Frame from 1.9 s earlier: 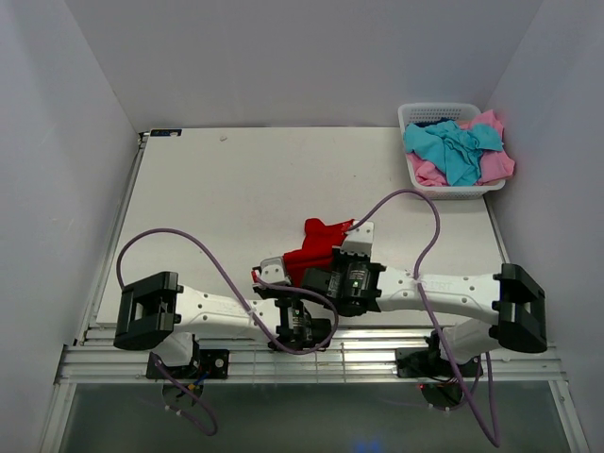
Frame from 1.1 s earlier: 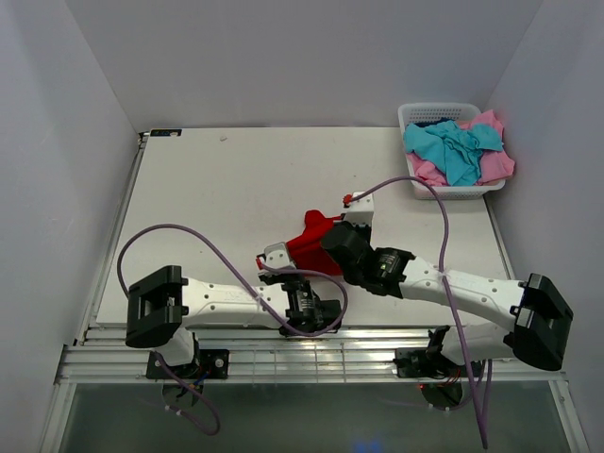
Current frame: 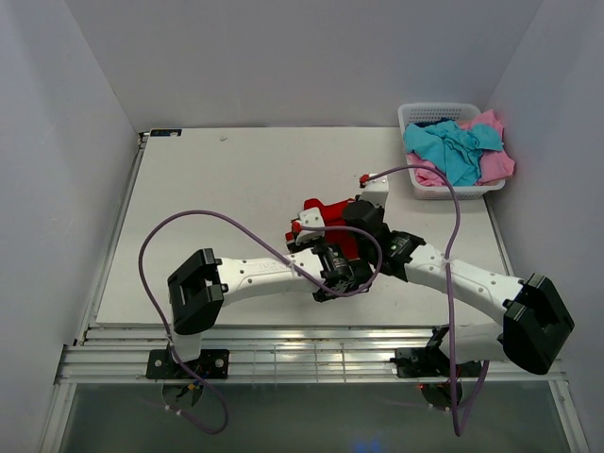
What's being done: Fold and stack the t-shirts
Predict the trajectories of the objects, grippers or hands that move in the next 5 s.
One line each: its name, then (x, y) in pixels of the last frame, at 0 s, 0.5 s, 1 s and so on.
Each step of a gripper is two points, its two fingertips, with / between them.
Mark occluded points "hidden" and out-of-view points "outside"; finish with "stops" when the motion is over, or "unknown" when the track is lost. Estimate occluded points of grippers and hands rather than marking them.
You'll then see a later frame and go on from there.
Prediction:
red t-shirt: (332, 227) (318, 228) (304, 256) (300, 265) (301, 256) (301, 246) (298, 248) stops
left gripper: (312, 223)/(318, 220) (285, 229)/(291, 226) (299, 287)/(306, 287) (265, 288)/(272, 289) (269, 264)/(276, 263) (274, 240)/(281, 237) (264, 217)/(289, 204) (252, 223)/(272, 217) (252, 263)/(270, 256) (232, 264)/(252, 263) (219, 253)/(248, 262)
right gripper: (352, 202)/(358, 200) (339, 210)/(345, 208) (330, 229)/(334, 224) (320, 236)/(324, 231) (314, 227)/(319, 223) (308, 218)/(314, 214) (321, 182)/(361, 178) (331, 219)/(346, 221) (318, 233)/(325, 234) (301, 218)/(306, 221) (288, 207)/(293, 210)

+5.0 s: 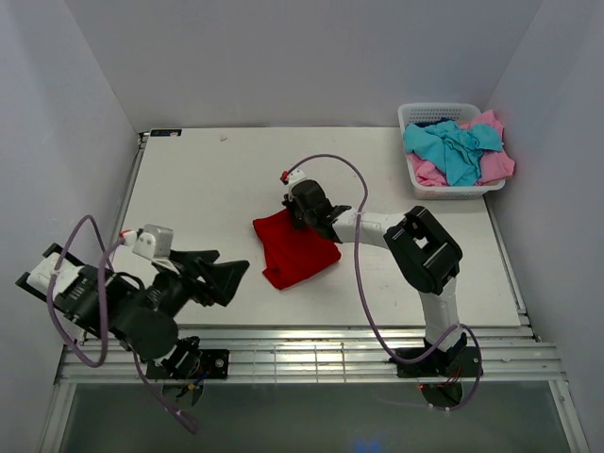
left gripper: (219, 254)/(248, 263) (230, 253)/(258, 262) (269, 255)/(296, 257) (288, 200)/(310, 189) (236, 148)/(252, 125) (217, 133)/(233, 105) (238, 117)/(275, 125) (255, 107)/(275, 131) (259, 177)/(277, 205) (270, 224)/(285, 251) (269, 235)/(287, 261)
right gripper: (287, 208)/(293, 210) (303, 204)/(308, 208) (325, 211)/(332, 215) (344, 228)/(358, 231) (349, 237)/(363, 239) (353, 239)/(366, 240) (349, 237)/(363, 238) (337, 236)/(352, 235) (331, 237)/(345, 235) stops

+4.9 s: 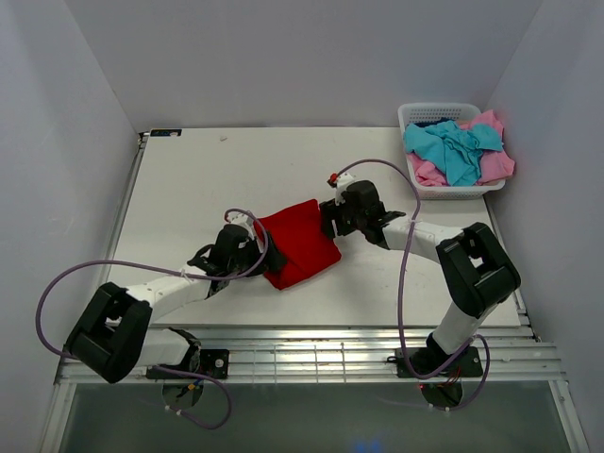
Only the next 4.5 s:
red t-shirt: (296, 243) (296, 243) (297, 242) (295, 241) (256, 201) (231, 185) (209, 177) (183, 173) (164, 168) (161, 169)
left gripper: (268, 236)/(285, 262) (272, 233)/(294, 257) (275, 229)/(298, 249) (278, 240)/(289, 247) (242, 188)/(251, 190) (219, 167)/(227, 168) (200, 157)/(207, 157) (176, 149)/(184, 149) (156, 145)/(163, 145) (142, 143)/(158, 142)
right gripper: (327, 237)/(342, 234) (327, 241)/(342, 238) (323, 246)/(336, 244) (318, 252)/(331, 249) (331, 249)/(345, 246) (336, 253)/(351, 250) (339, 259)/(354, 255) (342, 263)/(356, 260) (343, 267)/(358, 263) (347, 266)/(361, 263)

